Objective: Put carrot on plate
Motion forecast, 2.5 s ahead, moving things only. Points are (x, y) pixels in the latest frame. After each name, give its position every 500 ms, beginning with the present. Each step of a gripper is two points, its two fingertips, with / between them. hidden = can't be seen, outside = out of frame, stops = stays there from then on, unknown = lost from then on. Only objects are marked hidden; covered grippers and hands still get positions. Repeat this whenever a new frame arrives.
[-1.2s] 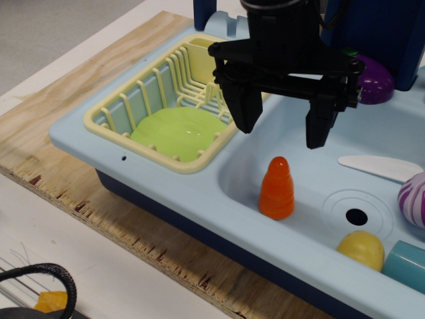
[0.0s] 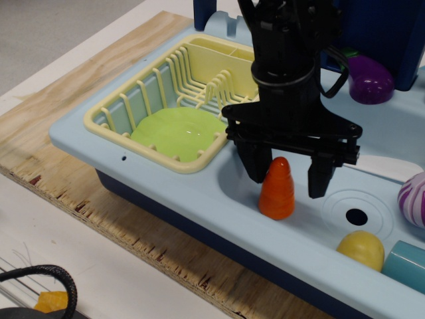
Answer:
orange toy carrot: (277, 190) (270, 149) (263, 108) (219, 74) (196, 89) (190, 111)
black robot gripper: (260, 181)/(316, 196) (252, 141)/(300, 153) (244, 100)/(283, 110) (199, 67)/(231, 73) (176, 83)/(205, 87) (158, 98)/(200, 103)

